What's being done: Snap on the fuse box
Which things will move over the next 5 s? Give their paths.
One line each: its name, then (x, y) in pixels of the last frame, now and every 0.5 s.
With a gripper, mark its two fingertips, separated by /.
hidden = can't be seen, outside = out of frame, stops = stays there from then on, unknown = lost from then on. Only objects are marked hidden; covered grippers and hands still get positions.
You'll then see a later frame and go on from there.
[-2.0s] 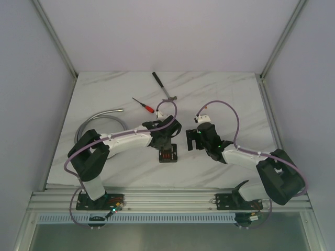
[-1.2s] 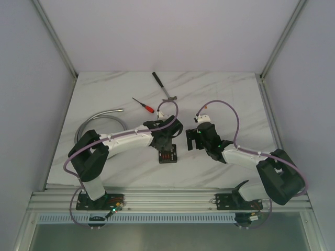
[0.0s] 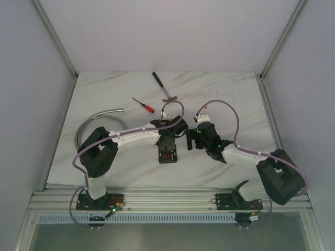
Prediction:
robot's left gripper: (166, 149)/(169, 149) (164, 148)/(164, 148) (165, 148)/(165, 148) (164, 149)/(164, 149) (165, 150)/(165, 150) (164, 150)/(164, 150) (165, 151)/(166, 151) (165, 151)/(165, 150) (161, 153)/(165, 152) (160, 149)/(166, 148) (148, 158)/(148, 158)
robot's right gripper: (188, 142)/(204, 138) (188, 142)/(204, 138) (188, 142)/(204, 138) (188, 142)/(204, 138) (188, 142)/(203, 138) (188, 142)/(203, 138) (188, 142)/(203, 138) (188, 142)/(204, 138) (188, 141)/(203, 137) (187, 140)/(203, 136) (173, 143)/(184, 138)

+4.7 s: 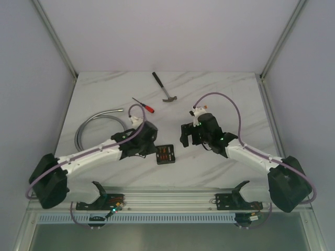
black fuse box: (165, 154) (165, 154) (171, 153) stops
robot's left gripper: (153, 150)/(156, 149) (152, 159)/(152, 159) (162, 158)/(162, 158) stops
robot's right gripper: (181, 140)/(195, 134) (170, 143)/(176, 141) (171, 146)/(175, 144) (169, 147)/(172, 145) (169, 149)/(170, 148) (169, 149)/(170, 148) (172, 149)/(173, 149) (171, 148)/(173, 147) (165, 144)/(168, 141) (165, 147)/(169, 145) (167, 148)/(170, 146)

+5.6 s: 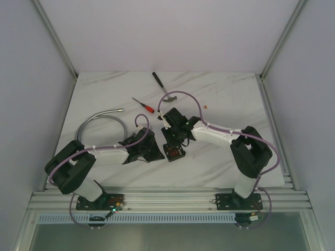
robot's left gripper: (164, 157)/(164, 157) (162, 157)/(163, 157) (158, 154)/(162, 152) (157, 151)/(164, 148) (159, 149)/(166, 145) stops

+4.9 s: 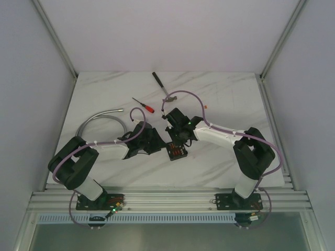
robot's left gripper: (160, 149)/(167, 145) (160, 149)/(167, 145) (160, 149)/(167, 145) (161, 149)/(167, 145) (161, 149)/(167, 145) (161, 149)/(167, 145) (161, 148)/(167, 145) (162, 148)/(169, 145) (159, 144)/(166, 140) (154, 145)/(162, 140) (152, 146)/(161, 141)

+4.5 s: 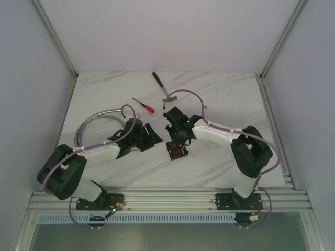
robot's right gripper: (174, 145)/(175, 144) (174, 144)/(174, 144) (175, 145)/(175, 145) (175, 145)/(175, 145) (174, 146)/(175, 146) (175, 145)/(175, 145) (177, 148)/(179, 146) (177, 150)/(179, 148) (178, 150)/(179, 149) stops

